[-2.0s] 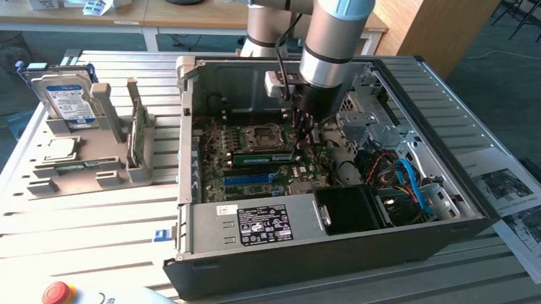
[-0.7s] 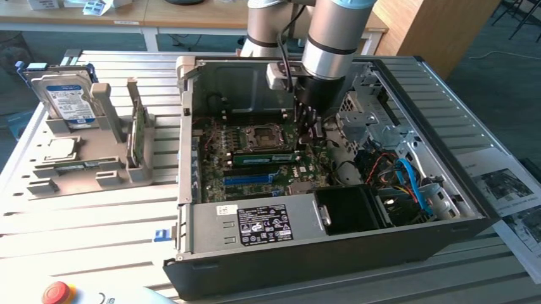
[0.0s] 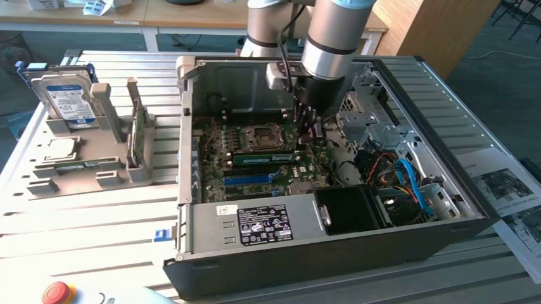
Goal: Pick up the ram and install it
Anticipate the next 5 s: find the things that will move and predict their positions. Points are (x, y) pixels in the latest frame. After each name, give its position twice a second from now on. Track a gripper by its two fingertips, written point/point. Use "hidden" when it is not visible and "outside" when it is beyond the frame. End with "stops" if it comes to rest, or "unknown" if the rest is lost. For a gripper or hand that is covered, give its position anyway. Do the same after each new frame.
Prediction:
gripper: (298, 149)/(298, 149) (295, 149)/(295, 149) (292, 149)/(292, 149) (289, 149)/(289, 150) (285, 150)/(285, 150) (280, 150)/(281, 150) (276, 150)/(276, 150) (272, 150)/(272, 151) (268, 151)/(268, 151) (264, 151)/(264, 151) (260, 151)/(260, 151)

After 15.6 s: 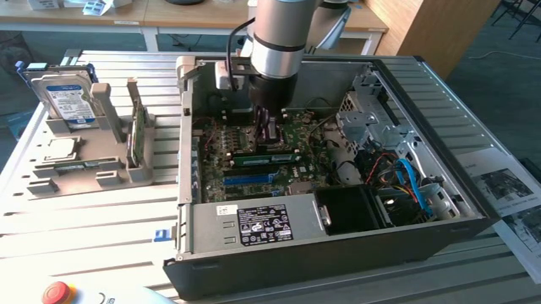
gripper: (259, 150)/(259, 150) (259, 148)/(259, 148) (259, 145)/(259, 145) (260, 142)/(260, 143) (260, 139)/(260, 139) (261, 137)/(261, 137) (261, 134)/(261, 134) (262, 130)/(262, 130) (262, 127)/(262, 127) stops

